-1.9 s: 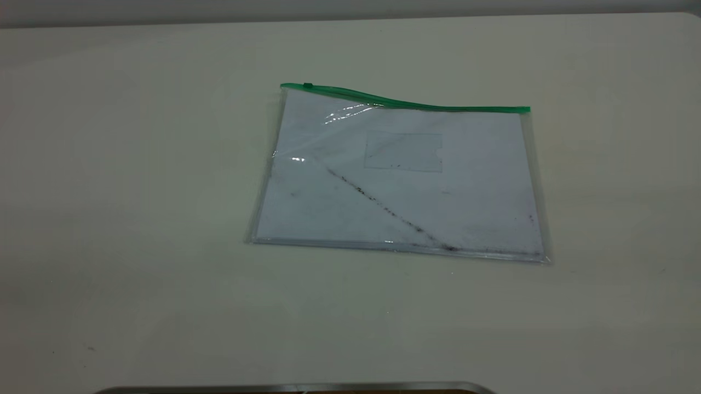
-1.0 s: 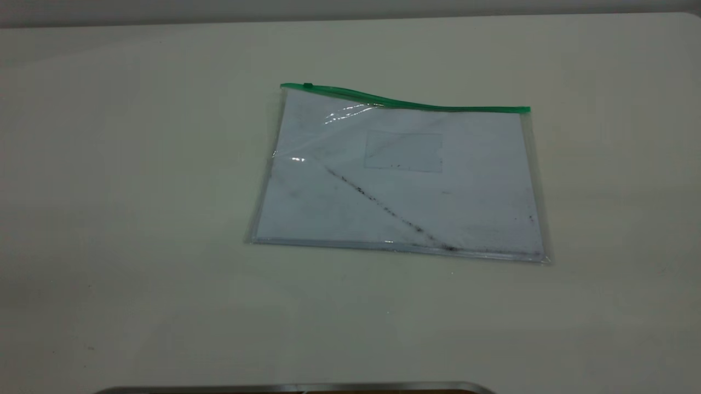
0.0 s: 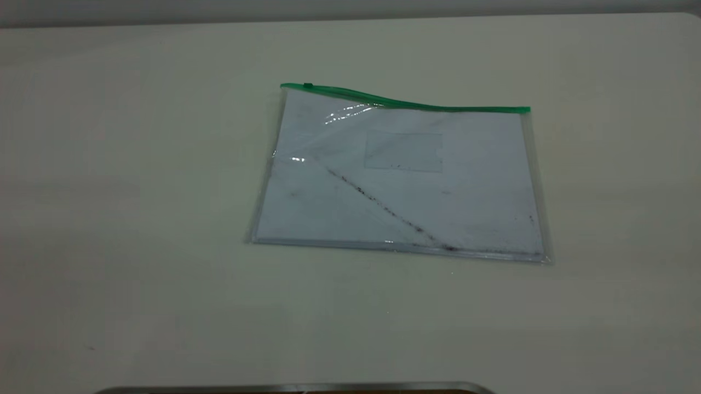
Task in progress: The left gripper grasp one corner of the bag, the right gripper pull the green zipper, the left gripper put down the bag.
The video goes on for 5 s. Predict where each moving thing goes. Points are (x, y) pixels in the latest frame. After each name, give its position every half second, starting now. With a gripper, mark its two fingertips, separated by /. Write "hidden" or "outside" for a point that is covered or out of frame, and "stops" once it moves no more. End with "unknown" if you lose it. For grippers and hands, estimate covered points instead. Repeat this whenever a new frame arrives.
robot's left gripper: outside outside outside (156, 19)/(187, 12) (208, 84)/(232, 82) (264, 107)/(286, 108) (287, 106)/(308, 107) (290, 114)/(310, 115) (312, 103)/(315, 103) (325, 90)/(325, 91) (317, 43)/(315, 45)
robot's right gripper: outside outside outside outside outside outside outside outside outside outside (560, 31)/(596, 18)

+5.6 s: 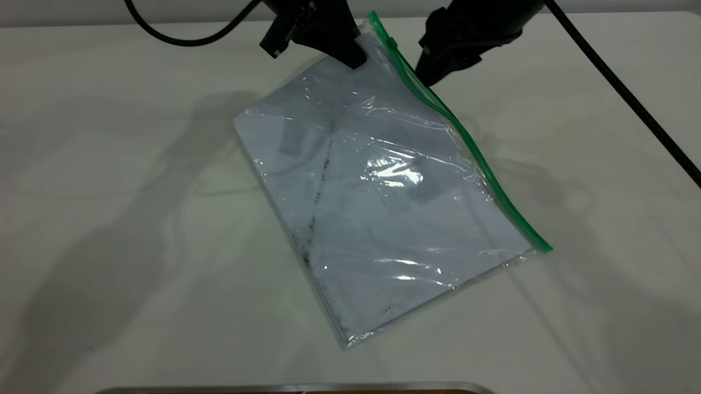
clear document bag with green zipper: (382, 186) (391, 201) (395, 209) (396, 209) (397, 207) (396, 192) (393, 171) (393, 165) (393, 163) (389, 166) (385, 170)
robot's left gripper: (367, 60)/(366, 63) (385, 70)/(384, 73) (394, 73)/(392, 76) (394, 74)/(392, 77) (395, 75)/(393, 78) (396, 66)/(394, 69) (392, 33)/(391, 36) (390, 29)/(389, 32) (380, 19)/(379, 21) (348, 23)/(348, 26) (329, 39)/(329, 41)
robot's right gripper: (421, 76)/(448, 60) (399, 63)/(425, 49) (389, 59)/(405, 50) (394, 69)/(404, 64) (410, 63)/(416, 60) (416, 65)/(418, 65) (424, 58)/(426, 57) (451, 80)/(453, 79) (482, 102)/(483, 102) (521, 151)/(523, 150) (563, 189)/(565, 188)

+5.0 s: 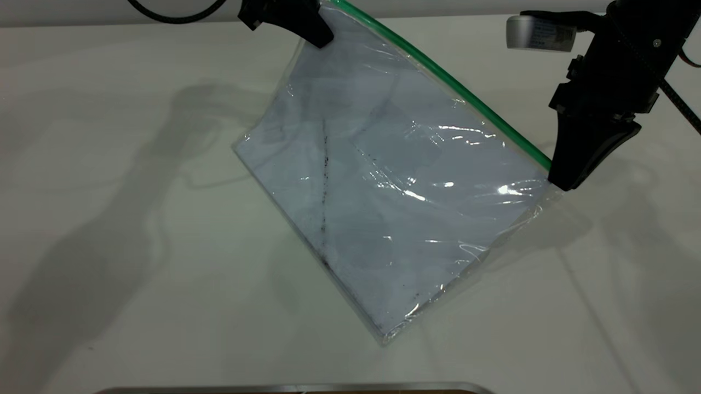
clear document bag with green zipper: (386, 169) (374, 181) (370, 187) stops
robot's left gripper: (329, 39)/(329, 41) (325, 43)/(323, 48) (311, 31)/(312, 56) outside outside outside outside outside outside outside outside
robot's right gripper: (562, 188)/(564, 187) (555, 180)/(565, 178) (537, 142)/(568, 129) outside outside outside outside outside outside stops

